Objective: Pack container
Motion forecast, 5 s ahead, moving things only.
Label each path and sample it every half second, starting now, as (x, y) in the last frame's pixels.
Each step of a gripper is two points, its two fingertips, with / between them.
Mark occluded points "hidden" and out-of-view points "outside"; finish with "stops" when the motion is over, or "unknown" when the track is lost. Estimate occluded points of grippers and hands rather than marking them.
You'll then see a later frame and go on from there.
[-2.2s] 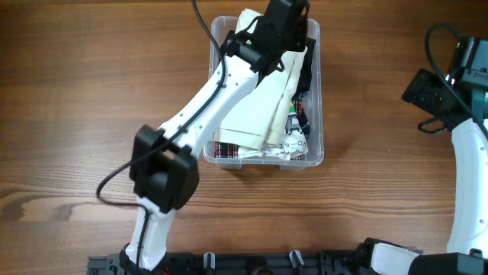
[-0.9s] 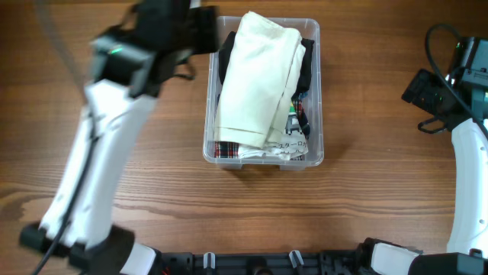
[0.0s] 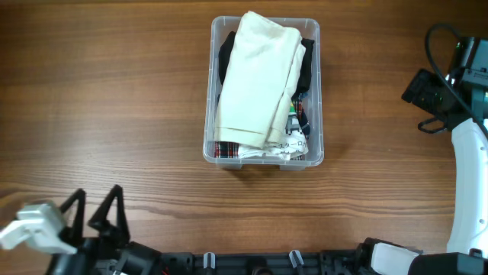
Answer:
robot's left gripper: (87, 187)/(122, 183) (124, 170)/(163, 161) (150, 169)/(184, 161) (155, 165)/(189, 159) (173, 156)/(207, 164) (174, 157)/(208, 164) (174, 157)/(208, 164) (141, 147)/(178, 148) (137, 147)/(173, 147) (131, 148)/(172, 150) (131, 148)/(172, 150)

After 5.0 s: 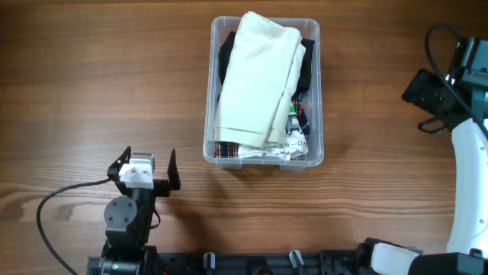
robot's right gripper: (417, 90)/(459, 111) (442, 106)/outside (470, 182)/outside (472, 153)/(472, 166) (419, 139)/(381, 152) (413, 132)/(413, 134) (339, 145)/(383, 135) stops

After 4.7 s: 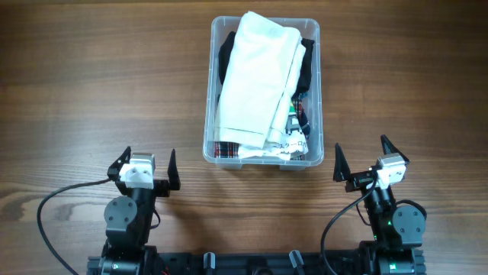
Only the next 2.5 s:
robot's left gripper: (131, 148)/(172, 151) (131, 148)/(172, 151) (112, 152)/(154, 148) stops

